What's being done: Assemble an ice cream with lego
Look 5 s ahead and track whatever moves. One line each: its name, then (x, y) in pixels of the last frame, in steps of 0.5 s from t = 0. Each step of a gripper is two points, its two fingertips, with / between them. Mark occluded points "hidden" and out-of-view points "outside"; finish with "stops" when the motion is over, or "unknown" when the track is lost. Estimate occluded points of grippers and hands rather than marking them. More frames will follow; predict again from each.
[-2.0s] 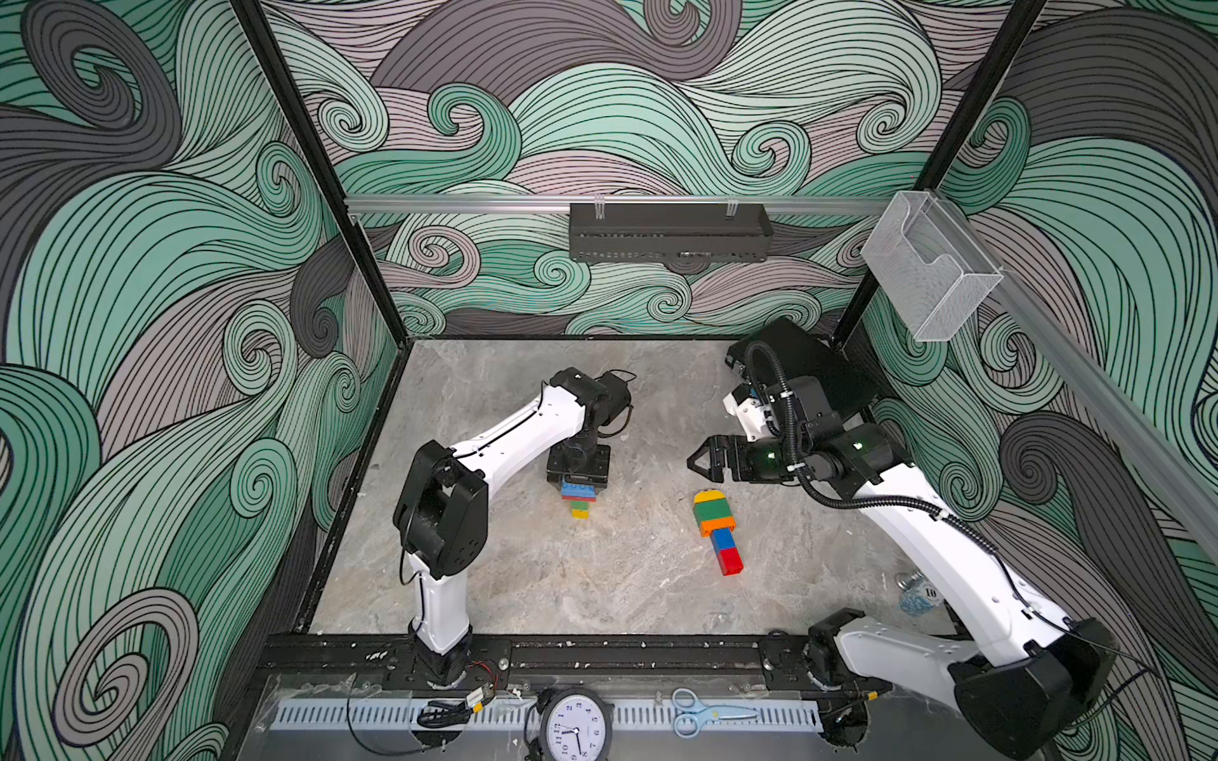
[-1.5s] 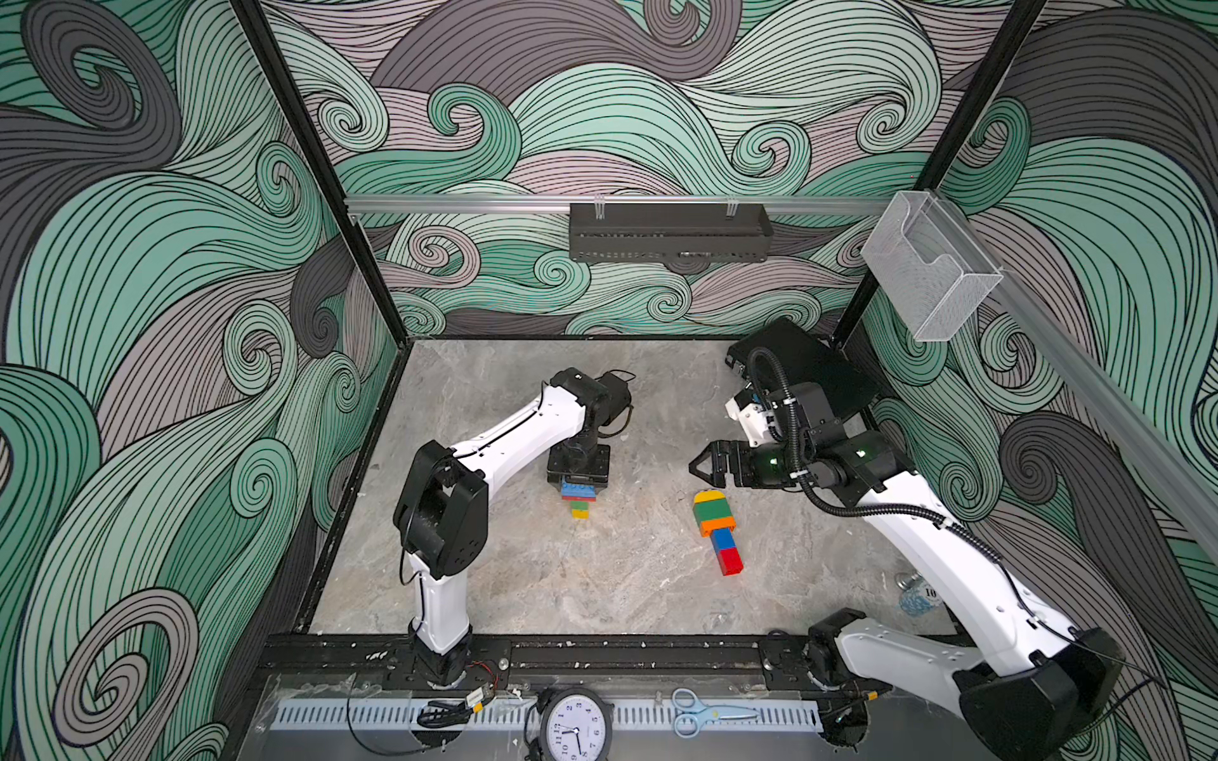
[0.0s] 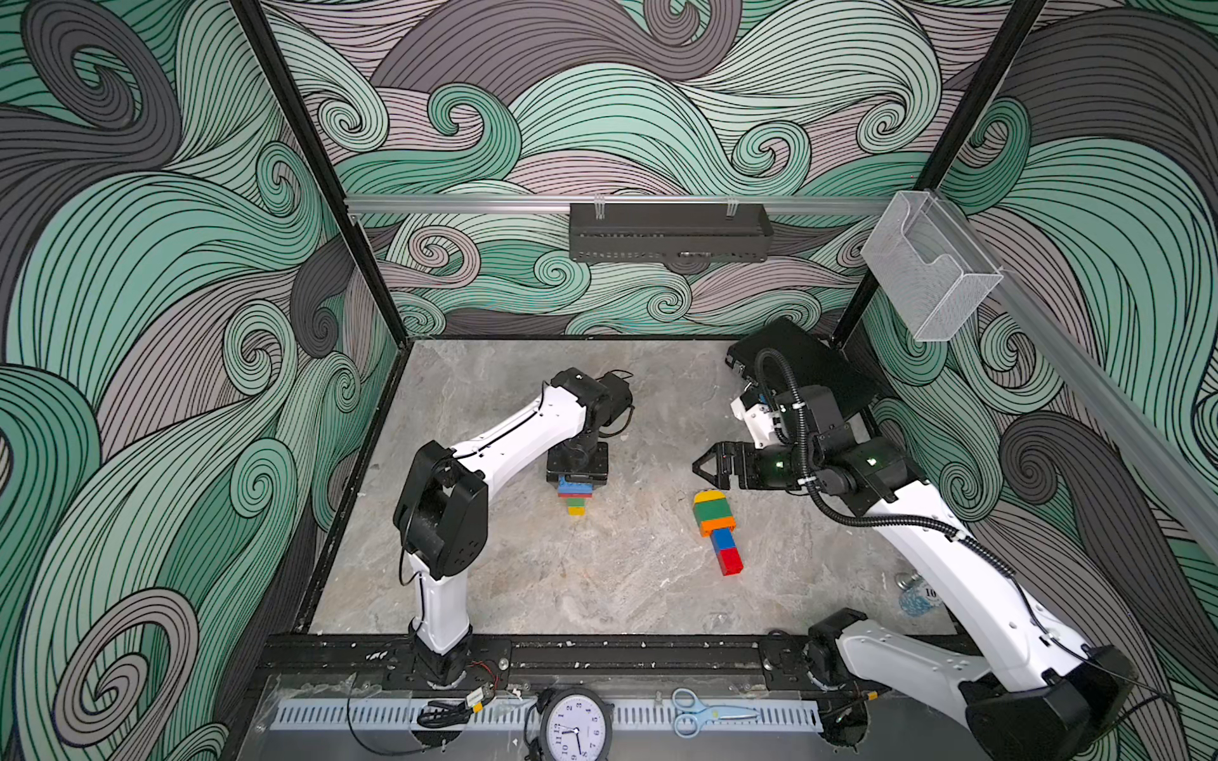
robot's left gripper: (560, 486)/(590, 486) (559, 486)/(589, 486) (559, 487)/(589, 486) (559, 486)/(589, 486) (555, 485)/(590, 485) (553, 484)/(591, 484) (544, 469)/(594, 468) (489, 450)/(537, 436) (490, 458)/(531, 439) (490, 449)/(516, 439) (493, 449)/(513, 442)

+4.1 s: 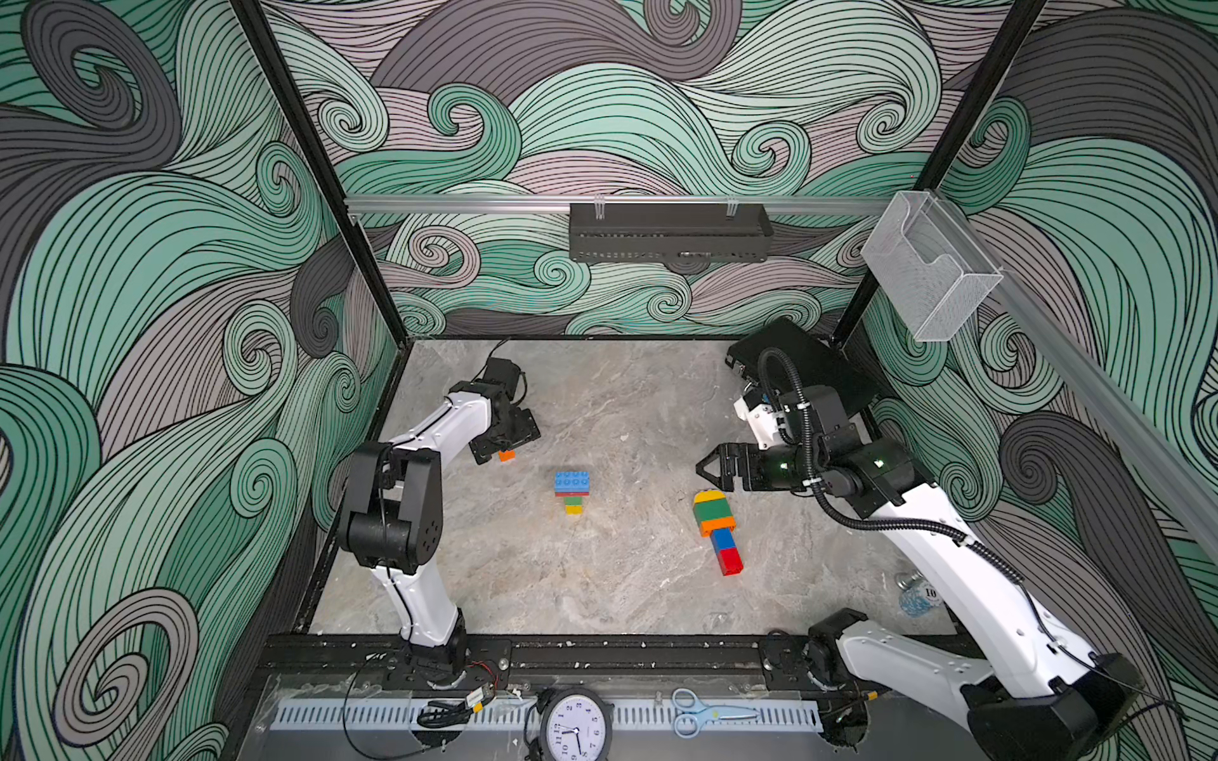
orange lego brick: (504, 453) (504, 453) (504, 453) (504, 453) (513, 448) (535, 446) (559, 459) hidden hidden hidden hidden
robot's left gripper: (491, 455)/(528, 437) (489, 446)/(514, 437) (494, 449)/(513, 442) (498, 447)/(509, 443) (496, 447)/(508, 442) (523, 441)/(535, 434) (559, 456)/(569, 445) (563, 471)/(569, 457) (574, 475)/(580, 461) stops

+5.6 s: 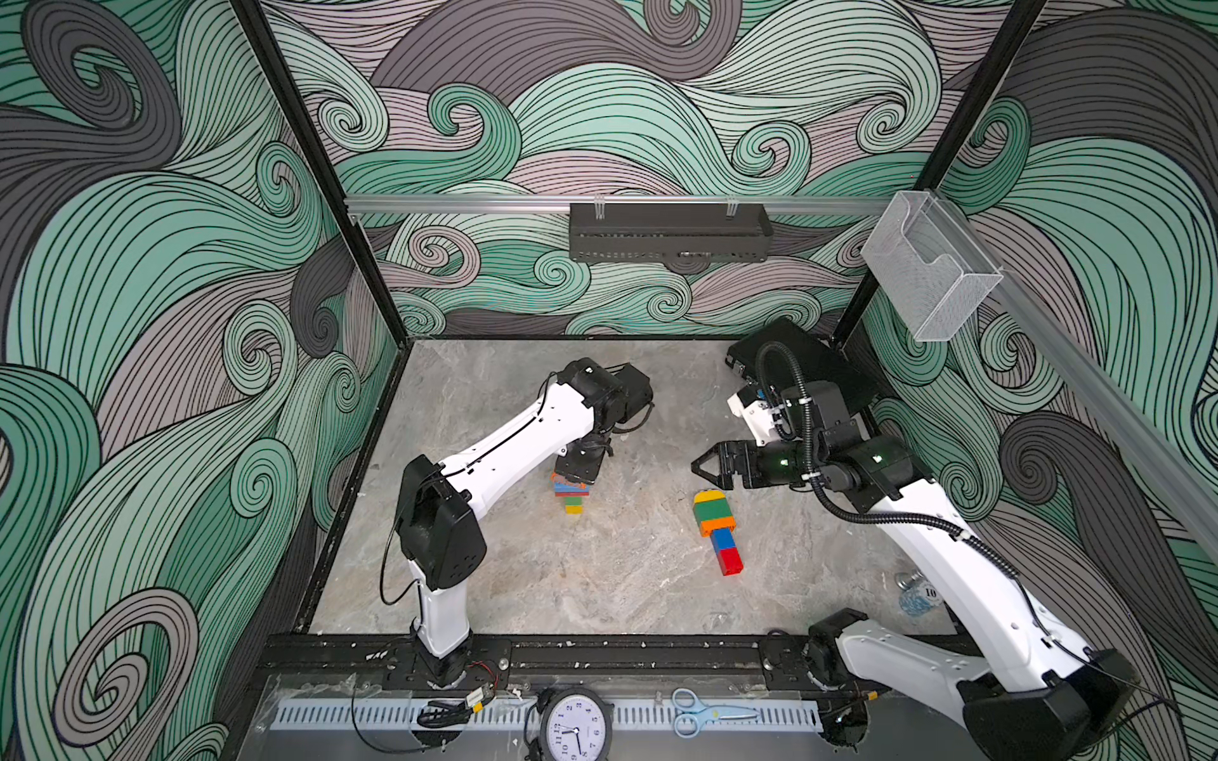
orange lego brick: (567, 476) (569, 474) (571, 472) (571, 472) (569, 460) hidden hidden (517, 561) (553, 574) (592, 574) hidden
robot's left gripper: (573, 478)/(577, 465) (576, 477)/(580, 464) (577, 478)/(581, 465) (577, 477)/(581, 464) (576, 459)/(580, 446) (553, 435)/(564, 424) (506, 497)/(521, 491) (512, 560)/(527, 557) (551, 568)/(565, 572) (590, 560)/(602, 570) (604, 554)/(613, 566)

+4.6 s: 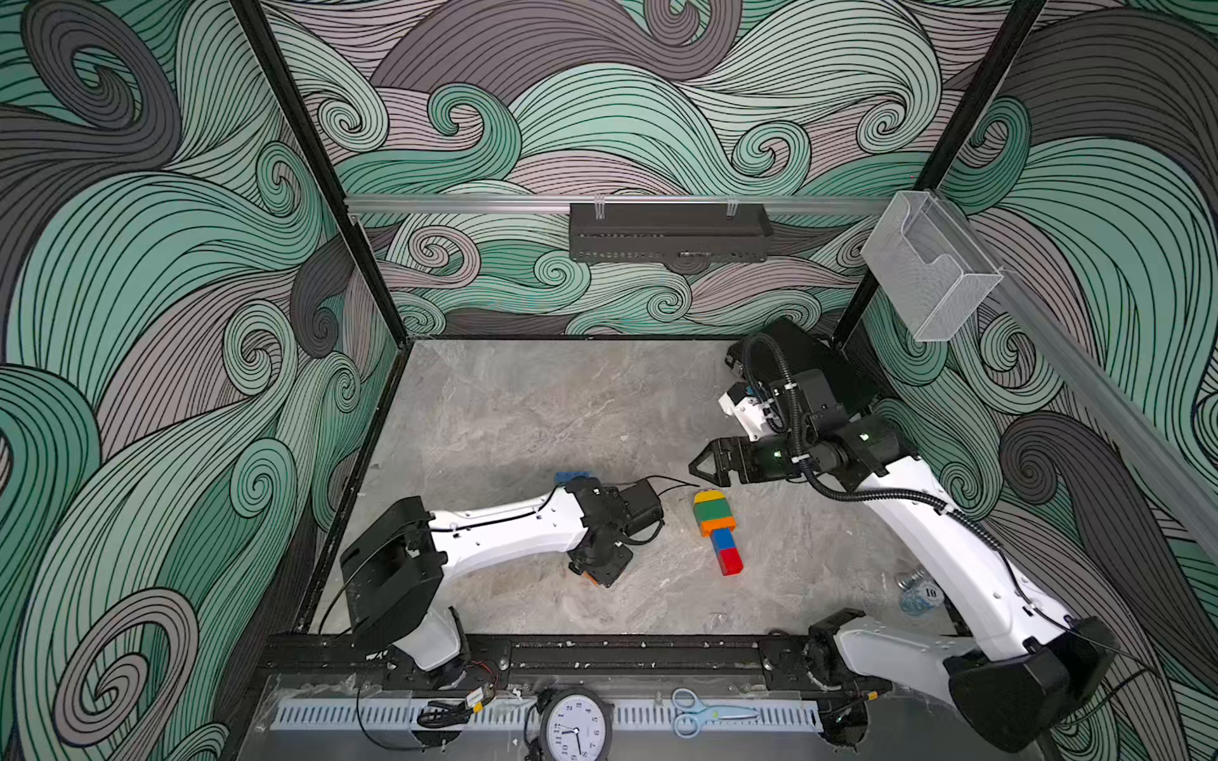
orange lego brick: (598, 573) hidden (607, 565) (610, 564) (611, 563) (611, 563) (611, 563) (610, 564) (608, 564) (608, 554) (601, 517)
robot's left gripper: (593, 560)/(604, 570) (605, 554)/(614, 565) (602, 548)/(618, 569) (588, 530)/(619, 562) (555, 499)/(598, 522) (515, 473)/(562, 479) (508, 469)/(553, 468) (505, 471)/(549, 469) (503, 470)/(547, 467) (500, 471)/(543, 468) (492, 474)/(534, 464)
robot's right gripper: (692, 469)/(730, 465) (703, 468)/(743, 467) (704, 467)/(744, 466) (700, 469)/(740, 465) (667, 524)/(699, 497) (649, 593)/(650, 542) (630, 587)/(618, 548) (621, 580)/(609, 550) (618, 571)/(610, 549) (620, 564)/(615, 547) (616, 516)/(614, 496)

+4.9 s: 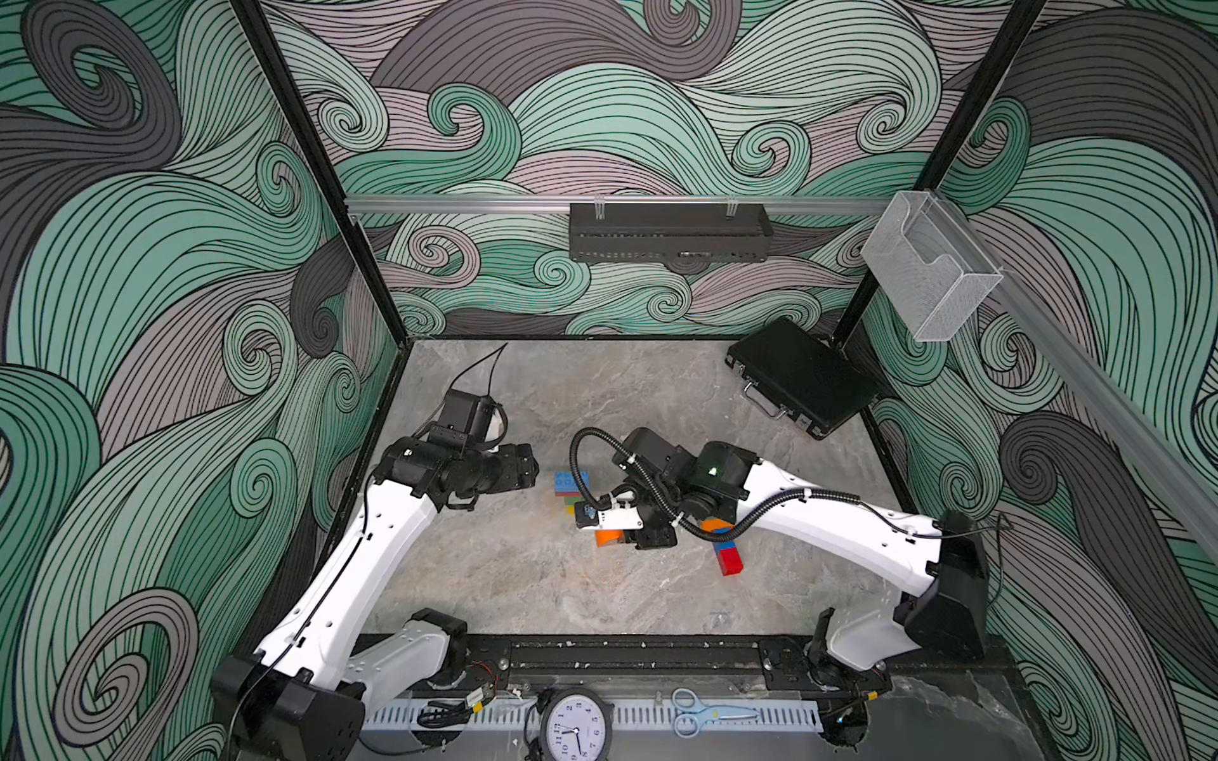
orange lego brick: (609, 533) (579, 476) (573, 472) stops
robot's left gripper: (494, 476)/(537, 468) (487, 474)/(526, 459) (484, 477)/(520, 457) stops
robot's right gripper: (621, 538)/(618, 519) (591, 485)/(592, 468) (583, 481)/(584, 465) (574, 477)/(576, 461) stops

